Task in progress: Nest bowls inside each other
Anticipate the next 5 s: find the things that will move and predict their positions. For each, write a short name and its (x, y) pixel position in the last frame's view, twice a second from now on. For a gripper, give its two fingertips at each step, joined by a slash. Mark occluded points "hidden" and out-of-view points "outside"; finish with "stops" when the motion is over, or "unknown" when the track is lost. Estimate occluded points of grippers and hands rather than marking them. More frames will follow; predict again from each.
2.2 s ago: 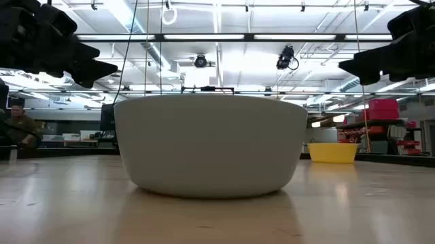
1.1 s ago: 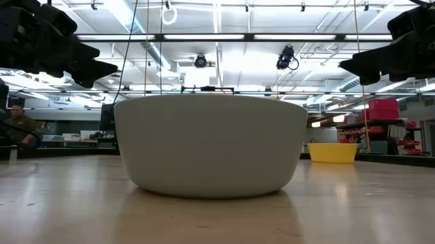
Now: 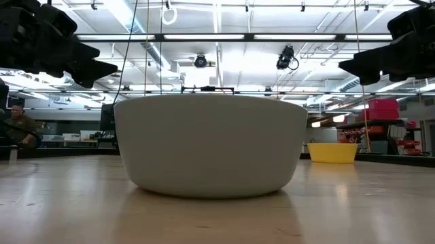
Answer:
robot's left gripper: (116, 68)/(99, 54) (116, 68)/(99, 54) (117, 68)/(99, 52) (120, 72)/(108, 58) (120, 73)/(111, 60) (121, 73)/(114, 63) stops
robot's right gripper: (352, 60)/(338, 67) (351, 60)/(339, 66) (349, 61)/(338, 62) (349, 49)/(337, 61) (339, 63)/(333, 74) (345, 78)/(336, 92) (320, 44)/(306, 67) (351, 114)/(342, 127) (344, 130)/(344, 126) (366, 131)/(361, 137) outside

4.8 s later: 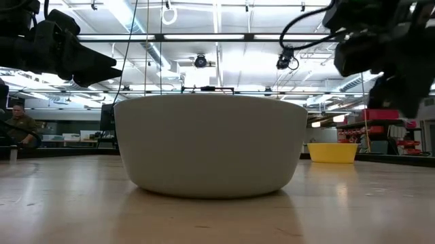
blue bowl: hidden hidden hidden hidden hidden hidden (339, 98) (286, 76) (233, 54) (203, 43) hidden
robot's right gripper: (423, 97)/(411, 118) outside outside outside outside (425, 154)/(424, 155) (328, 73)/(328, 73) (267, 48)/(267, 48) (209, 89)/(209, 89) (211, 83)/(211, 83) (223, 100)/(223, 100)

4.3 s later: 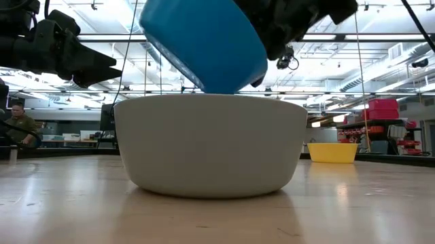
large gray bowl: (211, 146) (211, 146) (211, 146) (211, 146) (221, 147) (227, 147) stops
yellow bowl: (333, 153) (333, 153) (333, 153) (333, 153) (333, 153) (333, 153) (333, 153) (333, 153) (333, 153) (331, 153) (298, 144)
robot's left gripper: (121, 75)/(115, 66) (121, 75)/(115, 66) (121, 75)/(115, 66) (121, 75)/(115, 66) (121, 75)/(115, 66) (121, 75)/(115, 65) (122, 85)/(116, 77) stops
robot's right gripper: (204, 75)/(204, 75) (222, 97)/(222, 97) (224, 126)/(224, 126) (218, 114)/(220, 127) (200, 114)/(206, 122) (219, 112)/(225, 110) (275, 130)/(279, 125) (317, 135)/(322, 132) (317, 143)/(321, 142) (318, 150)/(321, 149) (295, 141)/(295, 141)

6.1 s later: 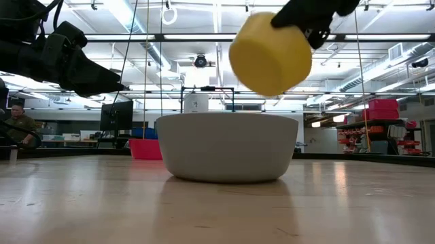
yellow bowl: (271, 54) (247, 83) (243, 104) (239, 116) (239, 115) (241, 116) (243, 118) hidden hidden hidden hidden
robot's left gripper: (123, 88)/(119, 80) (123, 88)/(119, 80) (123, 88)/(119, 80) (123, 88)/(119, 80) (123, 88)/(119, 80) (123, 88)/(119, 80) (123, 88)/(119, 80) (123, 88)/(119, 80) (123, 88)/(119, 80) (123, 89)/(120, 81) (127, 119)/(132, 118)
robot's right gripper: (274, 28)/(274, 28) (251, 58)/(251, 58) (245, 100)/(245, 100) (247, 85)/(243, 94) (244, 73)/(242, 82) (252, 82)/(248, 91) (252, 88)/(252, 88) (258, 129)/(258, 129) (246, 87)/(243, 93) (193, 83)/(196, 89) (224, 60)/(226, 62)

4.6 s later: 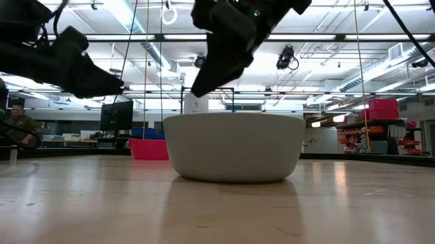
small red bowl: (151, 149) (151, 149) (151, 149) (154, 147) (167, 133) (184, 108) (209, 83) (228, 66) (225, 81) (221, 97) (221, 107)
robot's left gripper: (122, 93)/(122, 87) (135, 118)/(140, 118) (157, 142)/(162, 148) (161, 147)/(162, 147) (178, 133)/(178, 133) (192, 88)/(192, 88) (192, 30)/(192, 30) (227, 21)/(227, 20) (223, 81)/(222, 80) (223, 86)/(218, 80) (232, 94)/(223, 75)
robot's right gripper: (194, 87)/(197, 91) (231, 48)/(233, 51) (274, 39)/(273, 40) (302, 31)/(301, 33) (319, 27)/(320, 27) (347, 48)/(339, 56) (356, 60)/(348, 68) stops

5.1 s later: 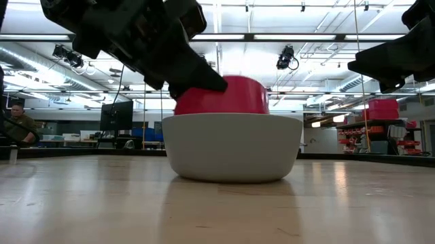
small red bowl: (222, 108) (224, 117) (225, 117) (225, 117) hidden hidden hidden hidden hidden hidden hidden
robot's left gripper: (229, 101)/(223, 86) (221, 122)/(217, 116) (242, 78)/(237, 63) (249, 54)/(249, 52) (249, 52)/(249, 52) (273, 97)/(273, 97) (233, 77)/(233, 77) (38, 96)/(38, 96) outside outside outside
robot's right gripper: (356, 57)/(348, 65) (356, 57)/(348, 65) (355, 63)/(348, 71) (354, 64)/(347, 72) (354, 65)/(347, 72) (352, 65)/(346, 72) (353, 67)/(347, 74) (355, 71)/(348, 79) stops

